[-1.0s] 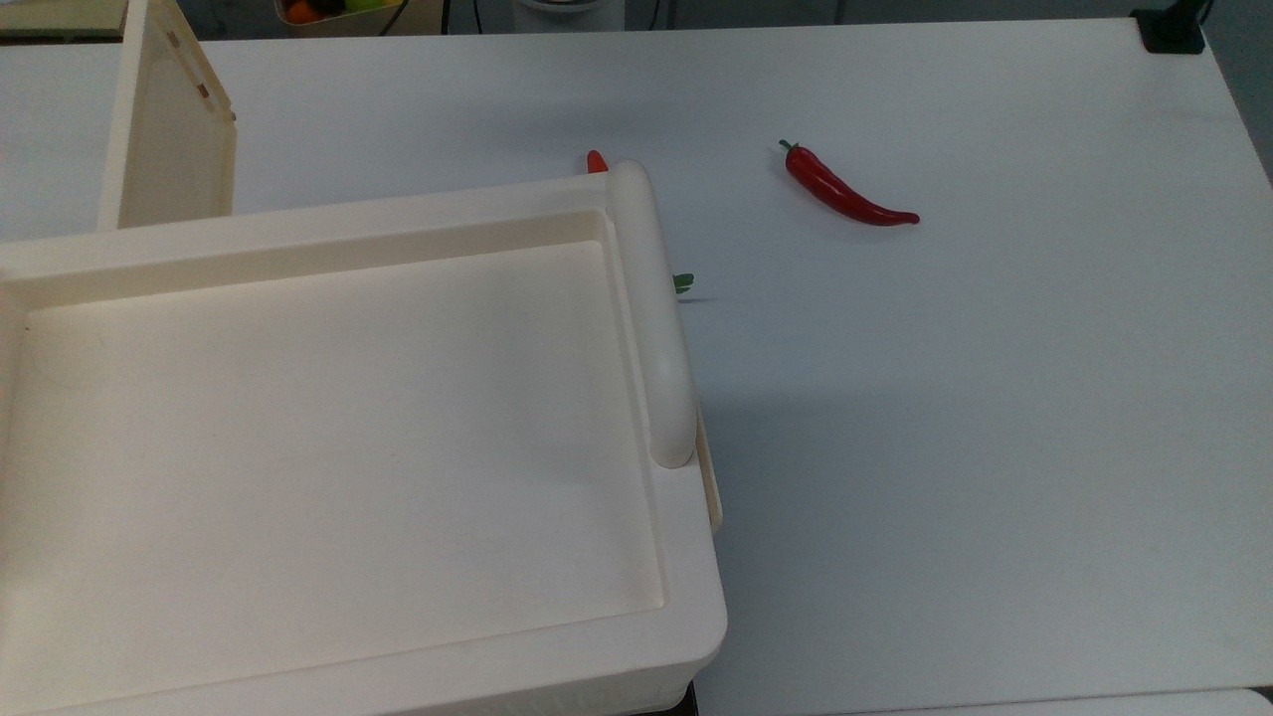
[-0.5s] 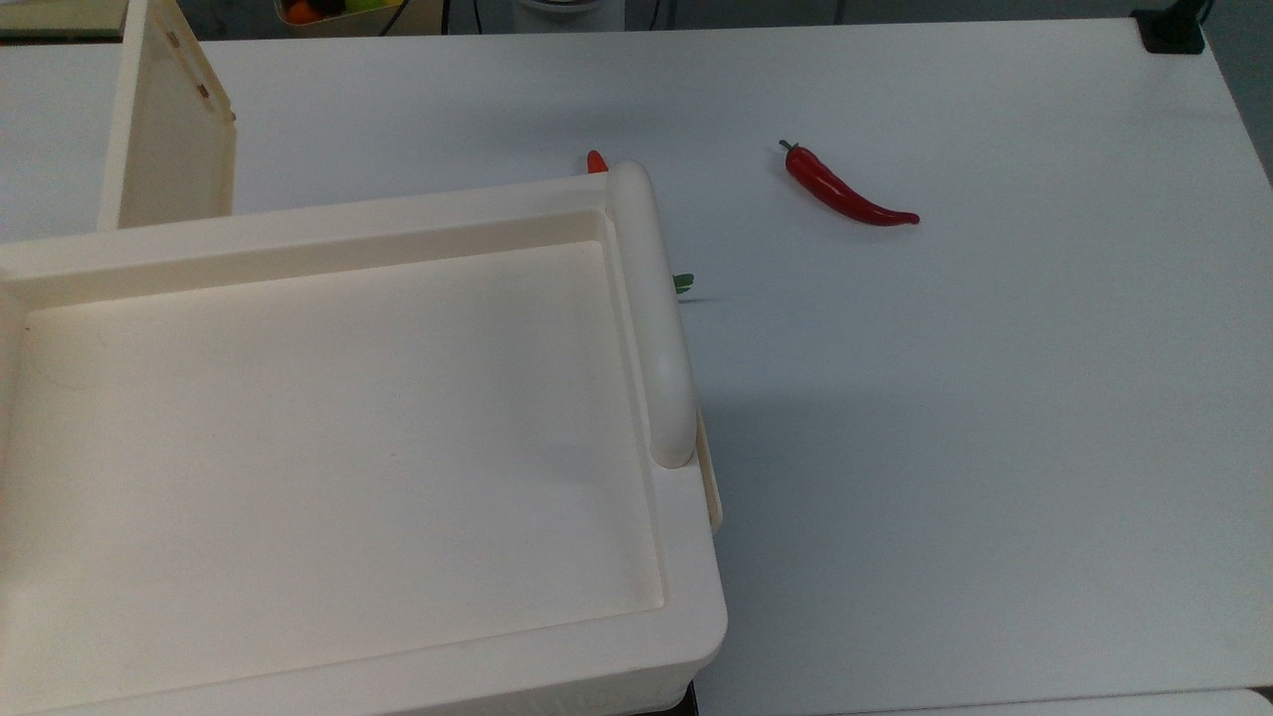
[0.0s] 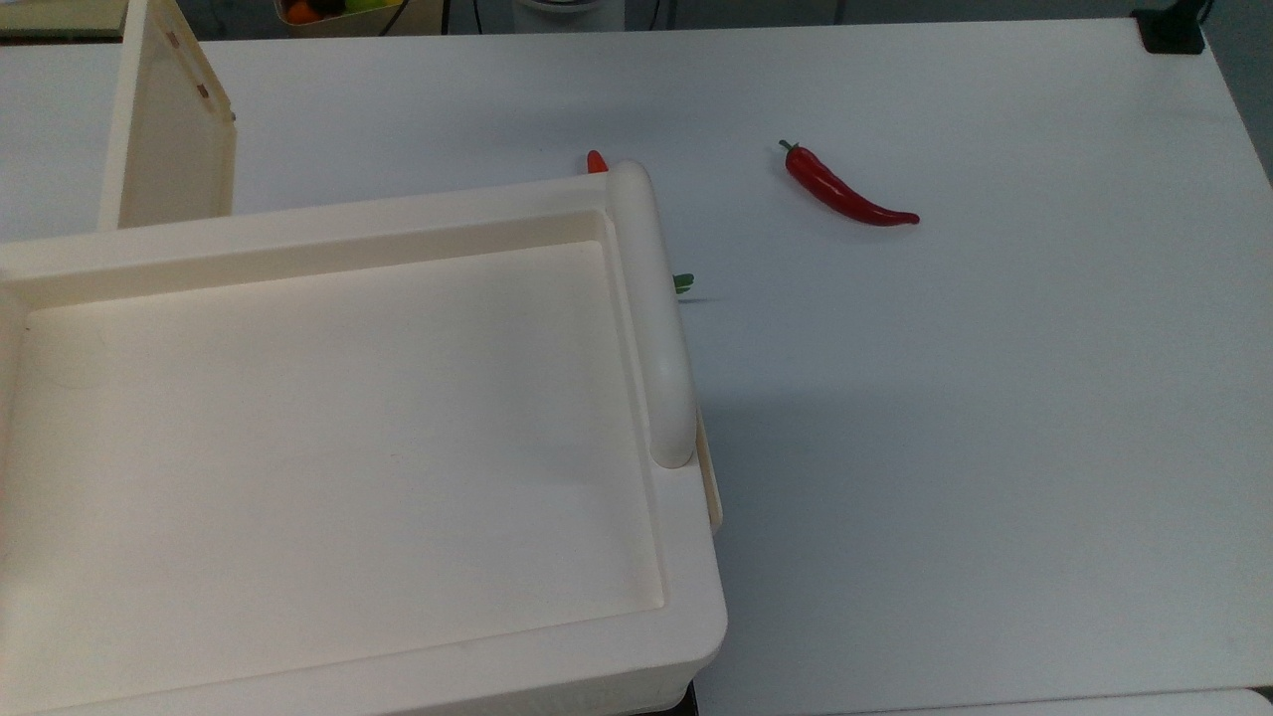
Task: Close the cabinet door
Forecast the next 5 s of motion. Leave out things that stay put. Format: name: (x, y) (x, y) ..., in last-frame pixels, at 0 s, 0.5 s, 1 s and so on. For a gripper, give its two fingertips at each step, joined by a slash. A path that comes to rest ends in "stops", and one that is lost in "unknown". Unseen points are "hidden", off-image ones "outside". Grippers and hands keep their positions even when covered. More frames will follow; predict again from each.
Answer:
cream cabinet door: (171, 165) (171, 165) (171, 165) (171, 165) (211, 170) (267, 183) (314, 216) (344, 243) hidden hidden hidden
gripper: outside outside outside (84, 7)/(85, 7) (118, 153)/(119, 153) (248, 183)/(249, 182) (358, 207)/(359, 207) (424, 274)/(425, 273) (411, 324)/(412, 324) (411, 326)/(412, 327) (474, 234)/(476, 234)

